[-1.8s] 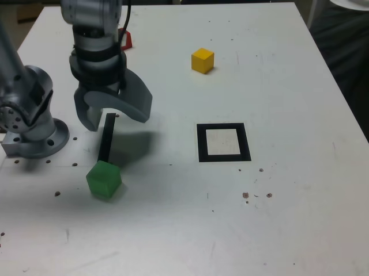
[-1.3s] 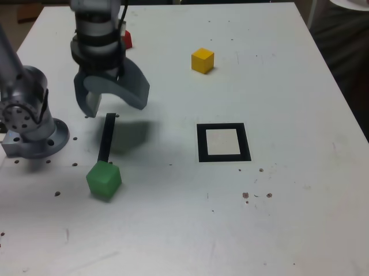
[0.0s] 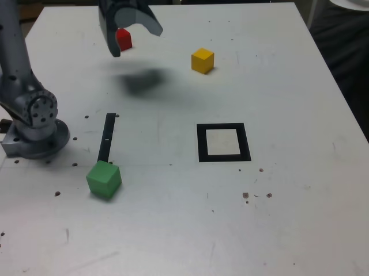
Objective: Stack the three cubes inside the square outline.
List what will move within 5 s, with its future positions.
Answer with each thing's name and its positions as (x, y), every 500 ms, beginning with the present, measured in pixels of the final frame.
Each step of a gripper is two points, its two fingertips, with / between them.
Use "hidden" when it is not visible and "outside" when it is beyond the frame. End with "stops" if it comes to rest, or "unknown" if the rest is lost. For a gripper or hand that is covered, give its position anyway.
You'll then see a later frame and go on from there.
red cube: (122, 40) (122, 40) (122, 40) (122, 40) (122, 40) (122, 40) (121, 40) (124, 40) (133, 40) (146, 55) (163, 72)
gripper: (159, 47)/(119, 51) (152, 38)/(114, 41) (146, 30)/(110, 31) (144, 35)/(109, 34) (139, 47)/(110, 46) (126, 47)/(114, 46) (126, 48)/(114, 47) (129, 47)/(117, 46) (139, 49)/(124, 48) (150, 64)/(134, 62) (172, 79)/(154, 77)

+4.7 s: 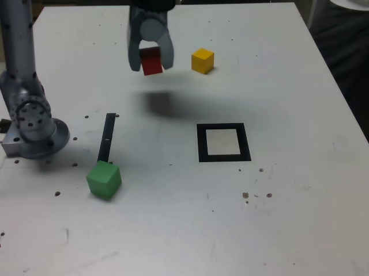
red cube: (151, 61) (171, 79) (190, 100) (206, 119) (213, 125) (219, 132) (223, 136) stops
gripper: (160, 71)/(144, 69) (180, 90)/(162, 87) (201, 116)/(183, 112) (214, 131)/(196, 127) (226, 146)/(207, 141) (254, 152)/(206, 140) (249, 119)/(201, 112) (241, 68)/(198, 70) (222, 46)/(185, 51) (219, 53)/(189, 58) (221, 64)/(196, 66)

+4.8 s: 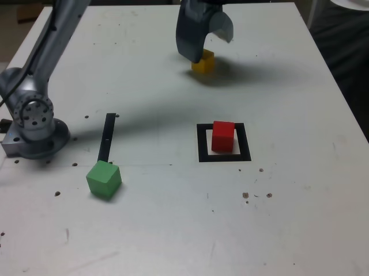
yellow cube: (203, 61) (203, 61) (203, 61) (201, 62) (206, 62) (213, 76) (209, 96) (217, 107) (222, 112) (225, 116) (226, 118)
gripper: (220, 57)/(193, 60) (212, 69)/(197, 70) (207, 68)/(199, 68) (208, 68)/(199, 68) (213, 68)/(202, 68) (219, 85)/(204, 83) (212, 107)/(196, 103) (222, 117)/(205, 112) (225, 124)/(209, 119) (228, 125)/(212, 120) (261, 136)/(211, 121)

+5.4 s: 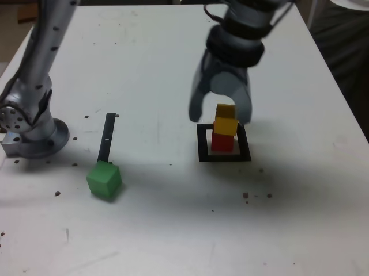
green cube: (104, 179) (104, 179) (104, 179) (104, 179) (104, 179) (104, 179) (104, 179) (107, 174) (129, 147) (155, 120) (193, 98)
gripper: (249, 132)/(200, 117) (202, 114)/(151, 97) (144, 118)/(90, 97) (114, 152)/(63, 126) (117, 181)/(67, 153) (121, 203)/(79, 177) (102, 191)/(90, 184) (103, 191)/(91, 184) (112, 172)/(99, 165) (157, 133)/(141, 127) (205, 109)/(186, 105)

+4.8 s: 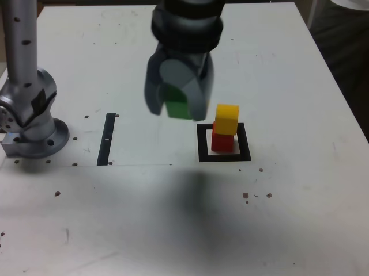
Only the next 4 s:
green cube: (180, 102) (214, 92) (225, 94) (228, 100) stops
gripper: (184, 117)/(166, 111) (222, 107)/(204, 103) (229, 109)/(212, 104) (242, 116)/(215, 109) (264, 121)/(212, 106) (236, 97)/(181, 83) (171, 103)/(116, 90) (115, 139)/(65, 123) (118, 148)/(69, 134)

